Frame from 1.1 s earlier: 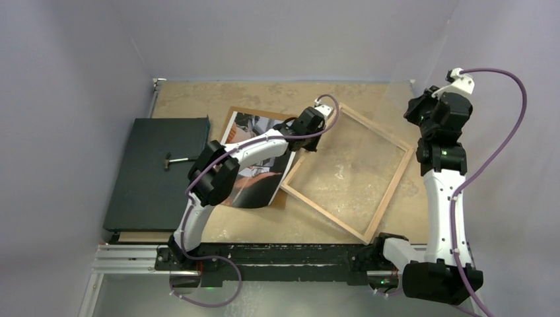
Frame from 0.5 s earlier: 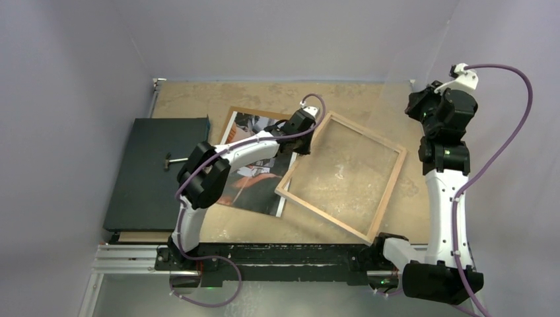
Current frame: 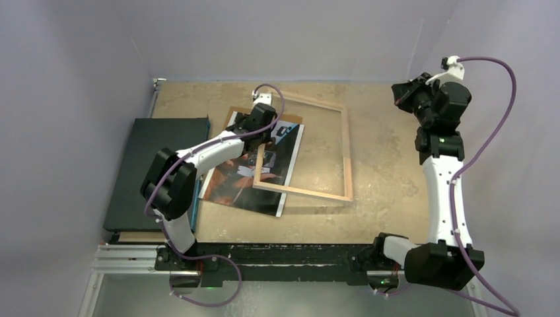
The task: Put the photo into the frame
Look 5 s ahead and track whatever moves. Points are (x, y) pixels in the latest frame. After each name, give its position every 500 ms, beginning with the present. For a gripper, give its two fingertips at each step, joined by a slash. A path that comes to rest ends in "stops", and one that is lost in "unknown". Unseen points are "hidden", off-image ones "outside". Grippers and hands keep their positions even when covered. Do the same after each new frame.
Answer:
wooden picture frame: (304, 147) (303, 150) (302, 152) (300, 155) (299, 158) (298, 160) (296, 163) (295, 166) (293, 168) stops
clear plastic sheet: (386, 72) (375, 83) (365, 94) (354, 105) (343, 116) (333, 127) (322, 138) (311, 149) (301, 160) (291, 170) (291, 170)
robot's left gripper: (263, 133)/(266, 133) (261, 146)/(268, 147) (251, 140)/(272, 143) (211, 117)/(234, 117) (218, 132)/(238, 135) (228, 152)/(239, 154) (196, 122)/(218, 122) (192, 125)/(214, 124) (208, 140)/(228, 142) (224, 150)/(240, 154) (233, 159)/(247, 163)
robot's right gripper: (396, 85)/(396, 85) (383, 81)/(383, 81) (353, 86)/(353, 86) (322, 99)/(322, 99) (326, 141)/(326, 141) (326, 132)/(326, 132) (311, 119)/(311, 119) (308, 145)/(308, 145) (314, 149)/(314, 149) (320, 159)/(320, 159) (321, 158)/(321, 158)

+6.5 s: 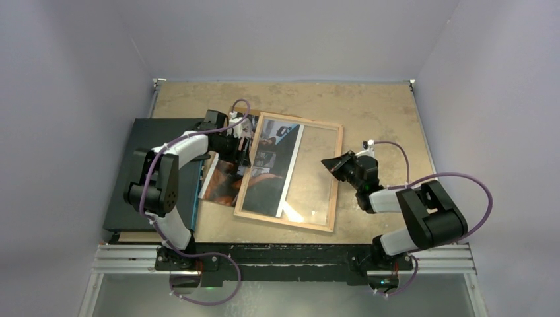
clear plastic sheet: (291, 171) (292, 171) (292, 171) (292, 170) (292, 170) (292, 170) (291, 169) (290, 166) (287, 160) (282, 155) (278, 152)
robot's right gripper: (323, 160)/(323, 160) (324, 159)/(324, 159) (325, 158)/(325, 158) (326, 159)/(326, 159) (327, 158)/(327, 158) (326, 157)/(326, 157) (324, 157)/(324, 157) (321, 149)/(321, 149) (315, 142)/(315, 142) (305, 134)/(305, 134) (295, 129)/(295, 129)

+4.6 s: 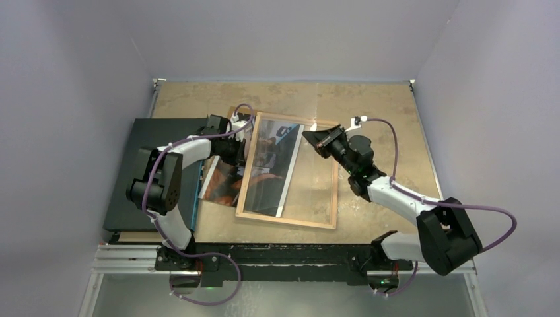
clear plastic sheet: (281, 154) (277, 152) (273, 150) (268, 148) (268, 148) (272, 148) (279, 150) (283, 153) (289, 158) stops
robot's right gripper: (303, 133)/(303, 133) (294, 128)/(294, 128) (290, 127)/(290, 127) (278, 124)/(278, 124) (273, 122)/(273, 122) (287, 124)/(287, 124) (297, 127)/(297, 127) (309, 128)/(309, 128) (314, 140)/(314, 140) (314, 141)/(314, 141) (316, 137)/(316, 137)

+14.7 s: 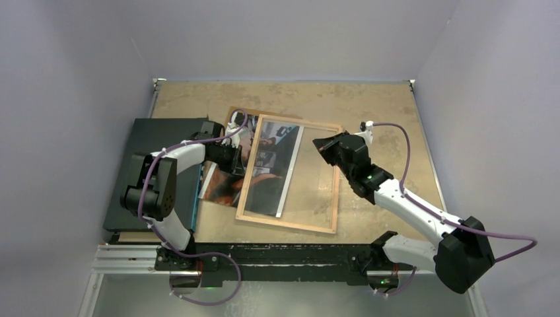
clear plastic sheet: (289, 159) (286, 158) (284, 156) (278, 153) (271, 152) (271, 151) (279, 153) (287, 160) (286, 165) (286, 169) (285, 171)
robot's right gripper: (315, 141)/(315, 141) (314, 141)/(314, 141) (307, 136)/(307, 136) (295, 129)/(295, 129) (284, 127)/(284, 127) (284, 127)/(284, 127) (297, 123)/(297, 123) (319, 147)/(319, 147) (319, 150)/(319, 150) (320, 155)/(320, 155) (319, 160)/(319, 160)

